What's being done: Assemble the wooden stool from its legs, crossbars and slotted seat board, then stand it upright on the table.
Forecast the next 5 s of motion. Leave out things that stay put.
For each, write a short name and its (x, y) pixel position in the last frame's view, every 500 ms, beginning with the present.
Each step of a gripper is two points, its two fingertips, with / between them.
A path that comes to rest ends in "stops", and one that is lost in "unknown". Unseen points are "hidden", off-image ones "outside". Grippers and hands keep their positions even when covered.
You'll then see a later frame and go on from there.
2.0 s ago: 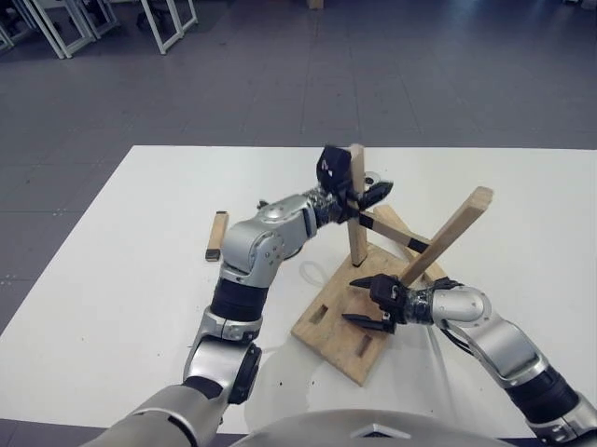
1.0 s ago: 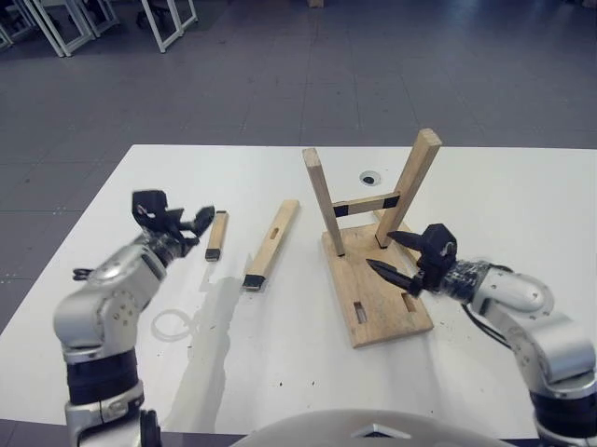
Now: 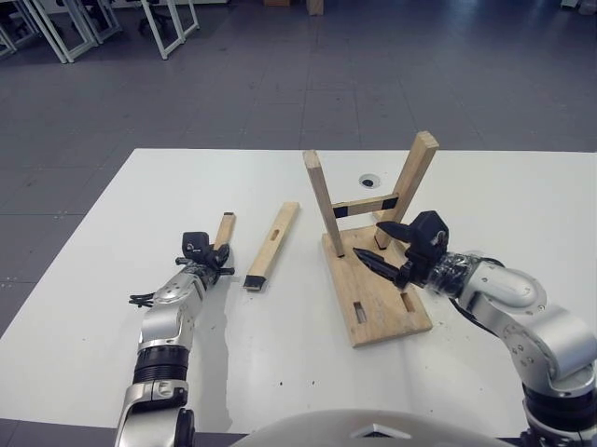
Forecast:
wooden crossbar with black tips: (223, 237) (271, 224) (303, 220) (311, 213) (315, 214) (371, 213) (426, 214) (416, 217) (442, 249) (472, 247) (471, 247)
wooden stool leg: (412, 249) (412, 249) (412, 249) (412, 249) (412, 249) (412, 249) (412, 249) (410, 250) (433, 276) (457, 276) (457, 276)
left gripper: (211, 246)/(227, 245) (255, 239)/(273, 245) (284, 236)/(302, 246) (293, 231)/(309, 242) (295, 243)/(323, 258) (280, 248)/(312, 259) (265, 249)/(298, 257) (268, 251)/(300, 259) (266, 255)/(298, 263) stops
right gripper: (353, 248)/(376, 224) (335, 220)/(351, 212) (307, 206)/(320, 203) (302, 191)/(315, 189) (306, 187)/(318, 185) (364, 190)/(376, 187) (419, 196)/(432, 192) (410, 200)/(424, 194) (439, 231)/(453, 229) (470, 229)/(484, 227) (467, 198)/(500, 198)

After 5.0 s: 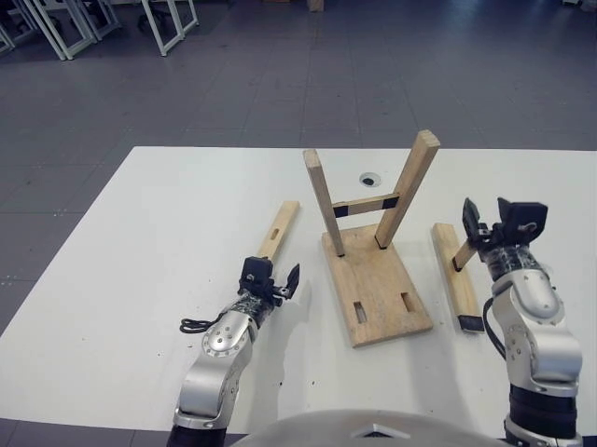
wooden crossbar with black tips: (471, 247) (471, 247) (470, 245) (469, 244) (487, 223) (537, 144) (437, 161) (385, 184) (369, 210) (368, 228) (374, 240)
wooden stool leg: (457, 276) (457, 276) (457, 274) (456, 274) (468, 253) (489, 172) (365, 192) (305, 214) (305, 237) (314, 249) (321, 256)
left gripper: (267, 257)/(298, 264) (269, 255)/(300, 262) (270, 251)/(301, 258) (268, 255)/(300, 261) (271, 255)/(302, 261) (291, 251)/(317, 261) (316, 227)/(338, 242) (325, 219)/(343, 231) (326, 228)/(342, 240) (331, 238)/(347, 254) (338, 245)/(353, 264)
right gripper: (467, 198)/(500, 198) (509, 95)/(542, 99) (472, 176)/(496, 180) (457, 274)/(492, 276) (457, 281)/(490, 281) (483, 221)/(515, 222) (408, 269)/(425, 255) (360, 297)/(372, 273) (387, 293)/(399, 272) (409, 298)/(421, 277) (405, 315)/(415, 289)

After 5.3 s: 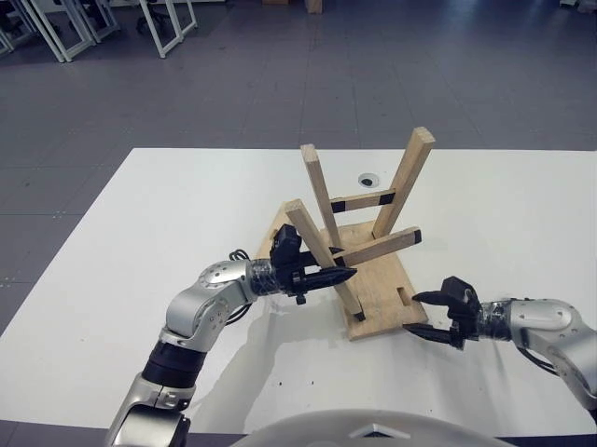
slotted wooden seat board: (373, 278) (373, 276) (374, 273) (374, 273) (374, 273) (373, 272) (369, 264) (358, 268) (352, 273) (352, 273) (340, 274)
wooden stool leg: (322, 198) (325, 194) (331, 189) (331, 189) (331, 189) (325, 191) (328, 181) (308, 190) (293, 198) (292, 198) (289, 195)
wooden stool leg: (403, 184) (405, 184) (411, 184) (411, 184) (411, 184) (406, 182) (411, 176) (387, 177) (369, 178) (368, 178) (367, 183)
wooden crossbar with black ends: (363, 201) (365, 198) (371, 196) (371, 196) (371, 196) (365, 195) (368, 188) (348, 193) (332, 197) stops
wooden crossbar with black tips: (378, 247) (376, 237) (379, 212) (382, 243) (385, 248) (396, 276) (390, 275) (386, 271) (385, 268) (384, 268) (361, 273)
wooden stool leg: (326, 260) (323, 248) (321, 218) (330, 247) (332, 248) (342, 272) (334, 267) (334, 271) (335, 276) (335, 276) (308, 273)
left gripper: (342, 250)/(357, 270) (341, 239)/(355, 260) (341, 212)/(355, 235) (349, 239)/(360, 262) (354, 242)/(360, 265) (367, 267)/(372, 293) (361, 263)/(364, 289) (343, 279)/(344, 312) (308, 264)/(320, 301) (263, 239)/(293, 264) (239, 263)/(263, 271)
right gripper: (402, 326)/(411, 297) (400, 326)/(409, 297) (400, 326)/(409, 297) (400, 326)/(409, 297) (401, 327)/(409, 297) (421, 298)/(438, 280) (396, 285)/(414, 268) (381, 286)/(400, 267) (383, 284)/(404, 267) (408, 280)/(430, 267) (421, 280)/(445, 266)

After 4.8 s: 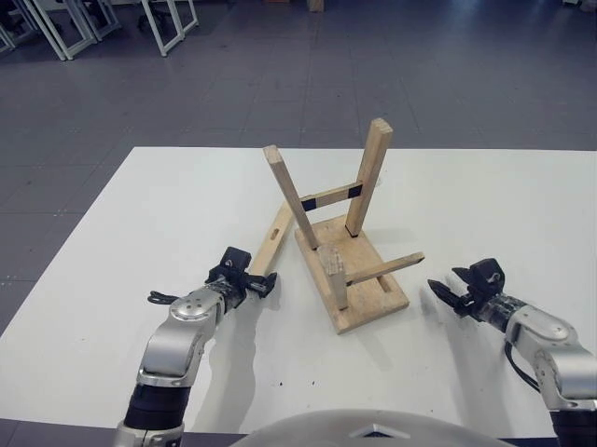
slotted wooden seat board: (352, 273) (324, 277) (318, 277) (319, 277) (319, 277) (319, 277) (319, 277) (321, 277) (324, 276) (328, 269) (332, 257)
wooden stool leg: (292, 198) (283, 190) (281, 188) (280, 188) (279, 188) (279, 188) (279, 188) (283, 188) (288, 187) (296, 181) (307, 170)
wooden stool leg: (368, 178) (365, 190) (363, 192) (362, 191) (361, 191) (361, 191) (361, 191) (365, 191) (370, 191) (376, 186) (383, 177)
wooden crossbar with black ends: (331, 197) (323, 199) (322, 199) (321, 198) (319, 198) (319, 198) (319, 198) (323, 198) (328, 198) (335, 192) (344, 182)
wooden crossbar with black tips: (384, 268) (326, 281) (315, 283) (316, 285) (316, 285) (316, 285) (316, 285) (319, 284) (322, 282) (325, 271) (329, 255)
wooden stool leg: (335, 276) (268, 270) (255, 270) (257, 272) (257, 272) (257, 272) (257, 272) (260, 270) (264, 267) (271, 256) (279, 238)
wooden stool leg: (271, 244) (244, 236) (228, 62) (409, 89) (418, 122) (437, 224) (416, 270) (399, 278) (385, 280) (379, 272) (379, 256)
left gripper: (247, 264)/(276, 273) (226, 262)/(244, 268) (196, 128)/(224, 127) (311, 170)/(327, 187) (307, 166)/(321, 182) (256, 163)/(270, 168) (249, 182)/(263, 184) (250, 185)/(265, 187) (251, 183)/(267, 185) (251, 194)/(271, 197) (249, 212)/(276, 218)
right gripper: (428, 280)/(452, 268) (410, 280)/(433, 264) (420, 161)/(440, 156) (359, 131)/(365, 148) (360, 144)/(361, 149) (387, 250)/(391, 233) (372, 296)/(374, 270) (359, 303)/(362, 276) (351, 304)/(354, 277) (348, 295)/(353, 269) (349, 279)/(357, 255)

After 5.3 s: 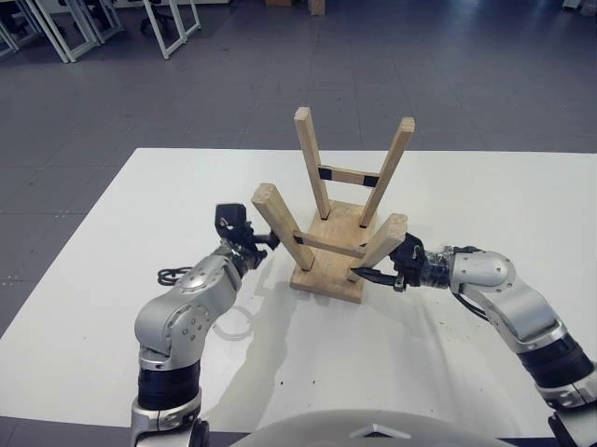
wooden stool leg: (313, 164) (312, 162) (311, 161) (309, 160) (306, 158) (303, 156) (303, 156) (303, 156) (303, 156) (304, 157) (310, 158)
wooden stool leg: (387, 172) (385, 169) (384, 168) (383, 165) (381, 161) (379, 158) (379, 158) (379, 158) (378, 158) (376, 161) (374, 174)
wooden crossbar with black ends: (349, 176) (347, 174) (346, 172) (344, 171) (342, 168) (340, 166) (340, 166) (339, 166) (338, 166) (338, 167) (338, 173)
wooden crossbar with black tips: (331, 245) (333, 243) (334, 242) (335, 241) (336, 238) (337, 237) (337, 237) (337, 237) (337, 237) (330, 236) (303, 231)
wooden stool leg: (284, 227) (286, 226) (287, 225) (288, 225) (289, 224) (289, 223) (289, 223) (289, 223) (289, 223) (284, 222) (266, 213)
wooden stool leg: (379, 247) (383, 243) (384, 243) (385, 241) (387, 236) (389, 232) (389, 232) (389, 232) (387, 232) (378, 233) (339, 240)
left gripper: (248, 223)/(279, 230) (217, 147)/(256, 141) (258, 120)/(299, 110) (260, 135)/(298, 123) (214, 132)/(249, 115) (178, 135)/(212, 117) (185, 166)/(224, 154) (192, 179)/(230, 168) (191, 181)/(228, 170) (188, 198)/(225, 189) (219, 206)/(255, 215)
right gripper: (350, 269)/(359, 247) (352, 267)/(362, 244) (354, 266)/(362, 243) (357, 266)/(364, 240) (363, 266)/(369, 234) (378, 234)/(388, 203) (417, 110)/(452, 98) outside (360, 153)/(393, 145) (418, 209)/(445, 188) (419, 213)/(443, 190)

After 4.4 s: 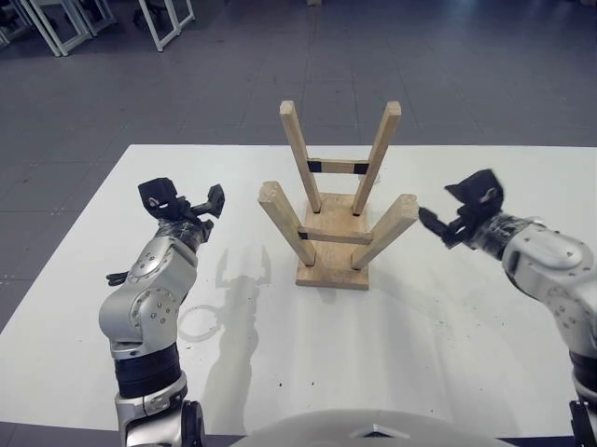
slotted wooden seat board: (335, 241) (326, 245) (317, 248) (311, 252) (319, 257) (327, 263) (330, 277) (328, 305) (341, 344) (351, 374) (350, 372)
wooden stool leg: (303, 156) (308, 158) (314, 159) (322, 162) (343, 171) (364, 180) (379, 194) (386, 217) (383, 268) (380, 308) (379, 308)
wooden stool leg: (377, 158) (374, 172) (372, 185) (371, 199) (380, 217) (389, 234) (396, 249) (399, 261) (402, 270) (404, 276) (402, 276)
wooden crossbar with black ends: (338, 166) (338, 172) (338, 178) (341, 186) (355, 197) (369, 208) (380, 223) (385, 242) (385, 272) (385, 295) (384, 295)
wooden crossbar with black tips: (336, 237) (308, 232) (281, 228) (260, 224) (267, 223) (275, 222) (278, 226) (276, 238) (284, 270) (291, 296) (291, 296)
wooden stool leg: (287, 223) (269, 215) (251, 206) (240, 198) (255, 195) (270, 193) (282, 197) (289, 212) (292, 266) (295, 309) (295, 309)
wooden stool leg: (386, 232) (347, 239) (307, 245) (274, 251) (271, 252) (267, 253) (262, 254) (256, 254) (270, 267) (281, 277) (282, 276)
left gripper: (182, 197)/(219, 184) (213, 204)/(249, 210) (245, 212)/(278, 235) (271, 218)/(301, 255) (278, 221)/(297, 252) (286, 223)/(292, 249) (288, 218)/(288, 238) (284, 200)/(286, 213) (240, 170)/(242, 185) (213, 202)/(214, 227) (250, 361)/(247, 412)
right gripper: (418, 209)/(445, 187) (419, 212)/(443, 190) (419, 216)/(442, 193) (418, 221)/(438, 196) (407, 229)/(427, 203) (397, 237)/(417, 209) (392, 243)/(411, 218) (396, 247)/(413, 229) (431, 225)/(442, 212) (470, 264)/(471, 247) (479, 421)/(466, 378)

